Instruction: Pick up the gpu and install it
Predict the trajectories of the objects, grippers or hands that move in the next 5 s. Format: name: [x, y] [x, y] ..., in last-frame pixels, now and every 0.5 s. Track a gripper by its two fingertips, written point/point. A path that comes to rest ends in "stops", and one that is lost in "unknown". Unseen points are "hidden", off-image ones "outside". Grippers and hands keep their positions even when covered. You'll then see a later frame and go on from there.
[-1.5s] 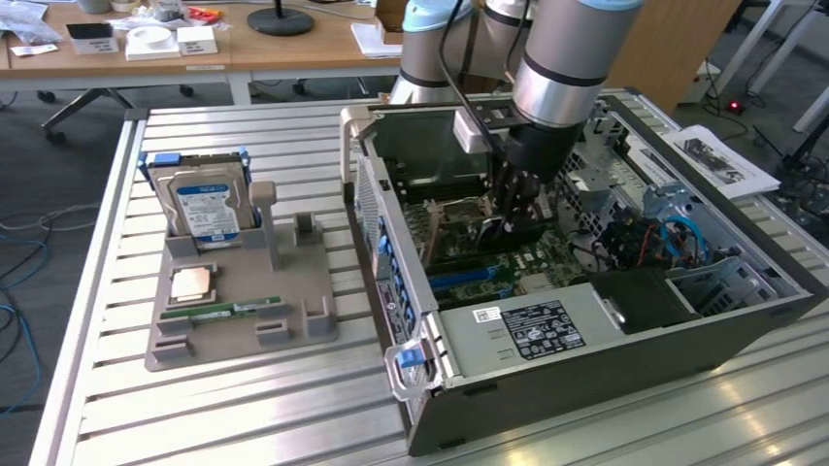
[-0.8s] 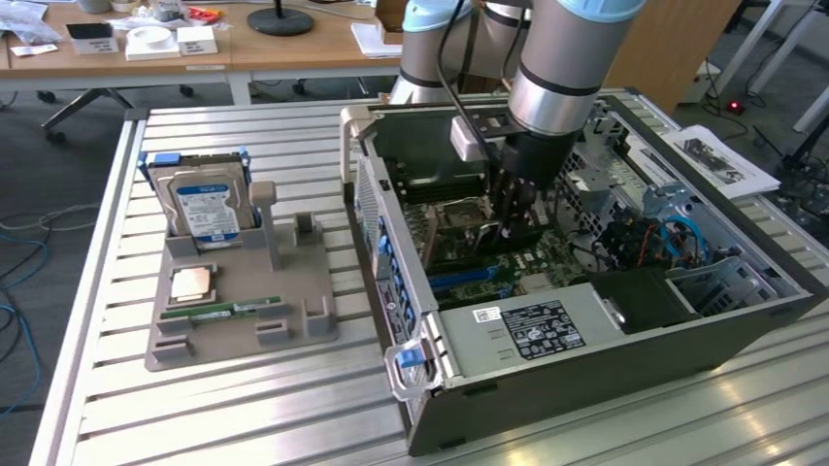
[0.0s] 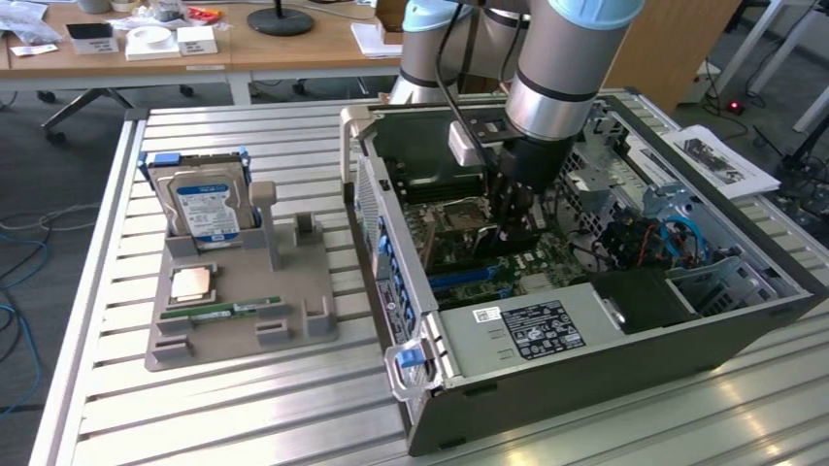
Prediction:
gripper: [493, 235]/[498, 245] [493, 235]/[498, 245] [492, 235]/[497, 245] [488, 236]/[493, 246] [484, 237]/[489, 247] [484, 238]/[488, 248] [483, 238]/[488, 249] stops

